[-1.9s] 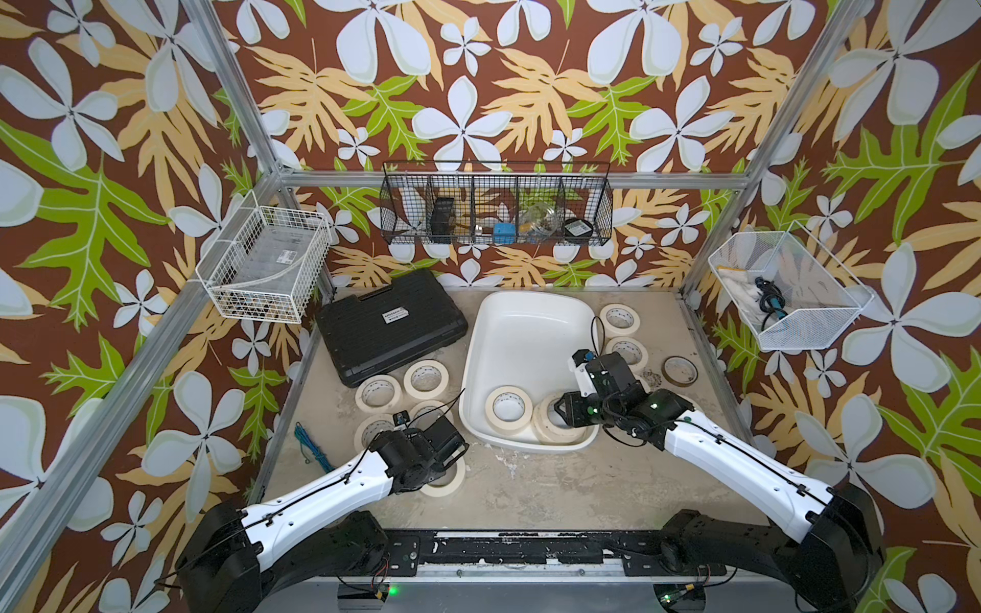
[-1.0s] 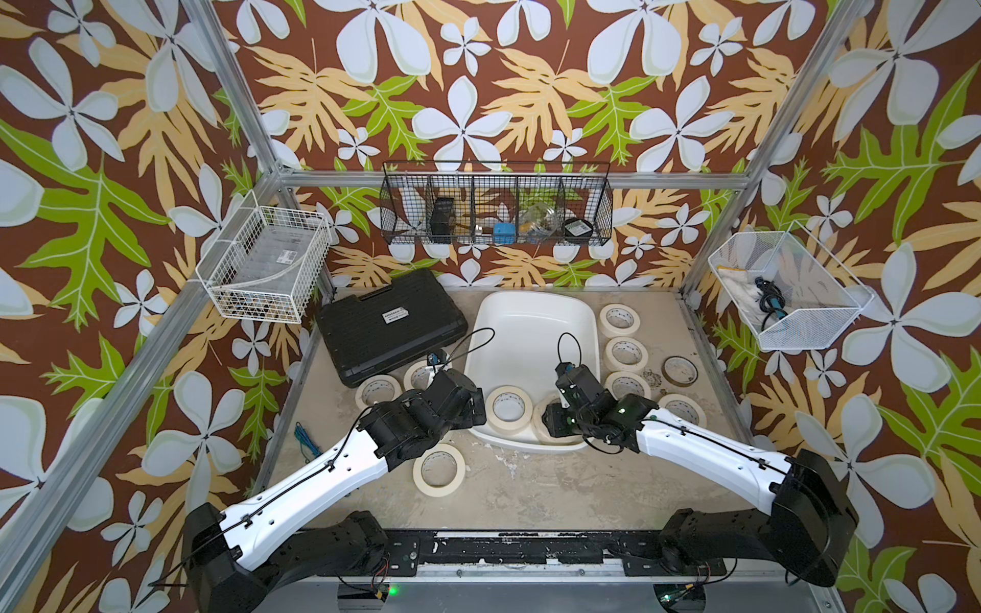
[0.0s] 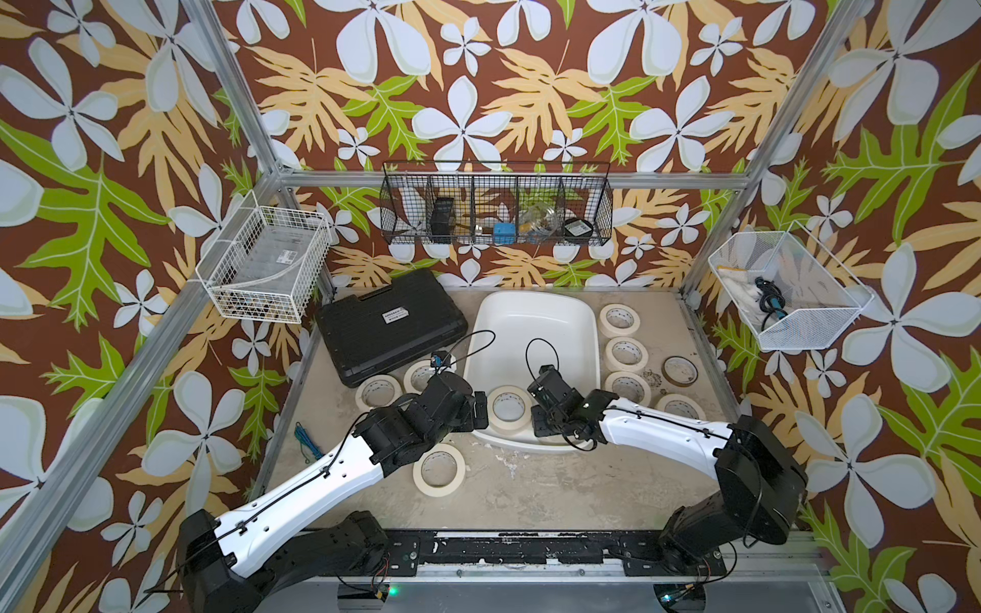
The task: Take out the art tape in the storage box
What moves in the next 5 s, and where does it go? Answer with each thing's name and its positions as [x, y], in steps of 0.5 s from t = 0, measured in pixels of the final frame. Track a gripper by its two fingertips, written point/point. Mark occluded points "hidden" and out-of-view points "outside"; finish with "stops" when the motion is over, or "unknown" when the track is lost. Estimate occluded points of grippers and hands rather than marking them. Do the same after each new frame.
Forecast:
cream masking tape roll: [556, 417] [561, 403] [620, 391] [634, 421] [635, 434] [637, 439] [643, 437] stops
left gripper: [463, 408]/[469, 429] [460, 409]/[466, 431] [463, 409]/[469, 431] [466, 412]/[472, 434] [467, 412]/[473, 434] [468, 412]/[474, 434] [469, 412]/[475, 434] [472, 410]/[478, 431] [494, 391]/[504, 411] stops
right gripper: [570, 406]/[561, 417] [575, 391]/[566, 402] [631, 379]/[622, 390] [643, 409]/[634, 419] [644, 422]/[635, 433] [645, 427]/[636, 437] [651, 424]/[642, 434] [655, 416]/[640, 432] [632, 395]/[626, 418] [621, 392]/[620, 417] [621, 392]/[619, 417]

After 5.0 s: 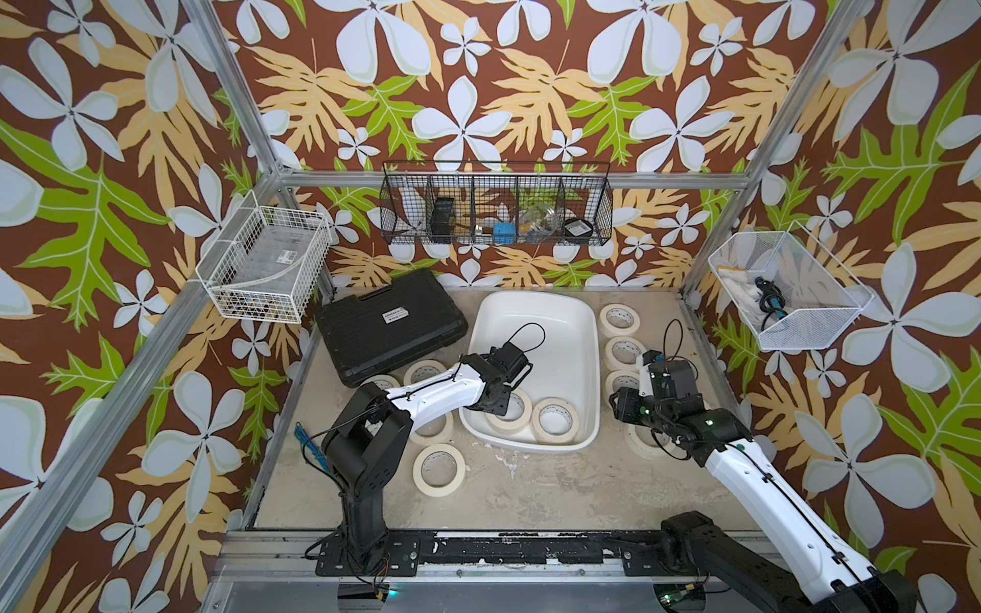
cream masking tape roll: [509, 408] [509, 407] [511, 401] [512, 407] [509, 439] [508, 465] [512, 467] [498, 481] [503, 474] stops
left gripper: [489, 395]/[504, 411] [492, 398]/[501, 406] [494, 390]/[503, 398] [494, 395]/[503, 404] [491, 426]/[500, 436] [488, 451]/[497, 462] [492, 454]/[501, 464] [478, 469]/[487, 478] [483, 461]/[492, 470] [481, 456]/[495, 469] [480, 451]/[498, 468]
right gripper: [621, 392]/[619, 417] [619, 395]/[618, 420] [619, 395]/[618, 420] [617, 395]/[616, 419] [617, 393]/[615, 418] [615, 392]/[614, 417] [612, 391]/[610, 415] [610, 391]/[609, 415] [607, 389]/[605, 414] [595, 389]/[593, 414] [580, 388]/[578, 413]

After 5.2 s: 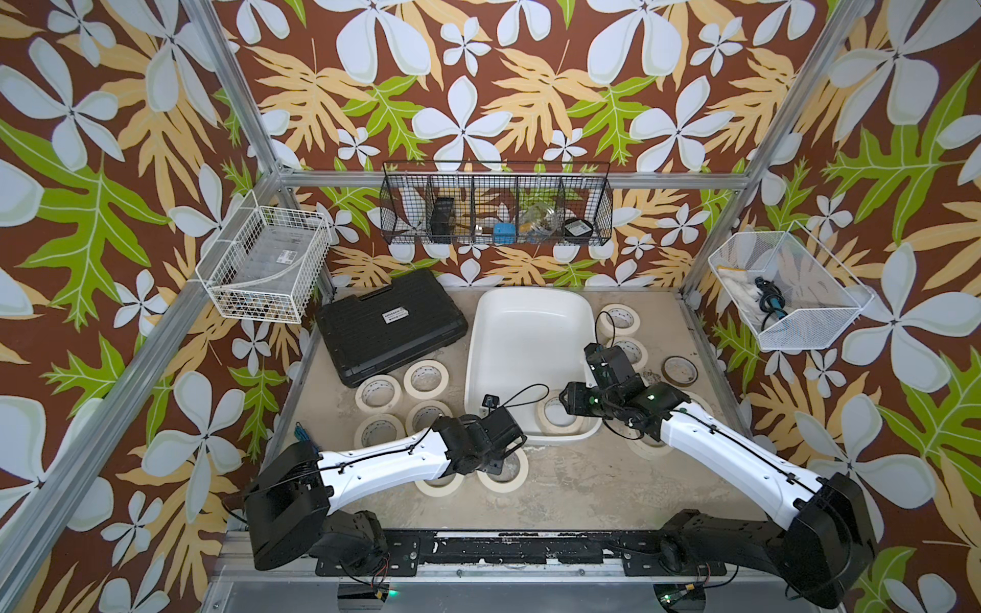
cream masking tape roll: [559, 412] [559, 412] [559, 412] [559, 412] [558, 412] [556, 404] [573, 390] [608, 405] [621, 444] [617, 453] [615, 453]
left gripper: [480, 449]/[500, 467] [471, 429]/[487, 449] [451, 407]/[468, 425] [435, 396]/[454, 412] [429, 395]/[449, 411] [430, 396]/[450, 411] stops
right gripper: [573, 388]/[570, 412] [562, 389]/[557, 411] [559, 395]/[550, 415] [561, 399]/[550, 418] [563, 399]/[553, 415] [565, 390]/[556, 403] [581, 376]/[572, 388] [615, 391]/[606, 403] [628, 430]/[618, 443] [623, 439]/[614, 452] [621, 439]/[612, 451]

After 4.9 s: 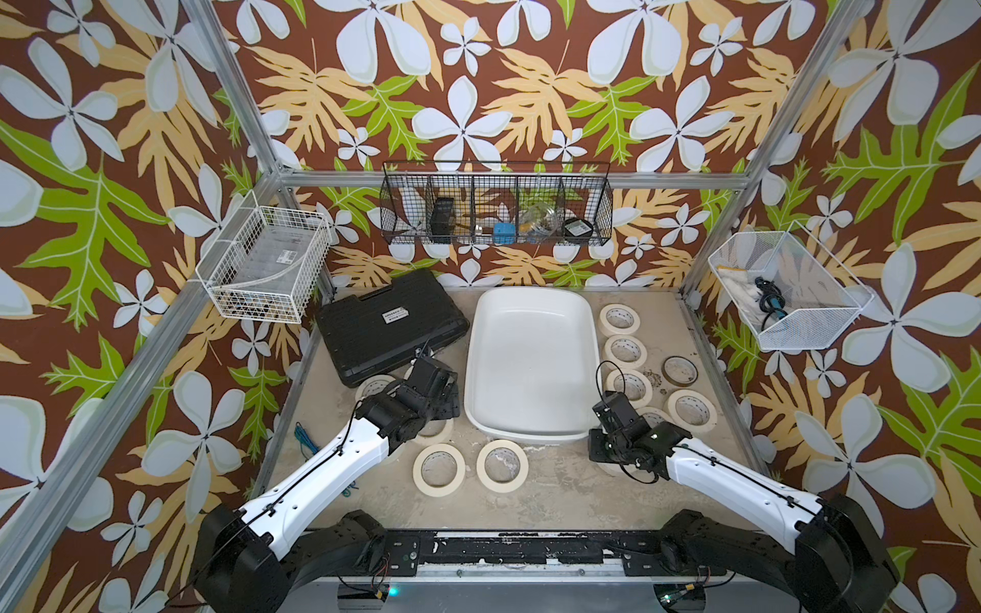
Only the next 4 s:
cream masking tape roll: [616, 452] [613, 456] [611, 461] [607, 470] [603, 464] stops
left gripper: [432, 403]/[451, 418] [432, 403]/[451, 418] [434, 403]/[452, 418] [435, 403]/[454, 418] [435, 402]/[454, 417] [430, 386]/[451, 400] [408, 383]/[436, 390] [376, 390]/[413, 386] [350, 393]/[395, 381]
right gripper: [622, 438]/[613, 451] [618, 442]/[609, 454] [617, 447]/[608, 460] [613, 456]/[604, 469] [604, 448]/[591, 466] [600, 414]/[595, 438] [608, 394]/[619, 416] [622, 386]/[654, 401] [632, 377]/[682, 388]

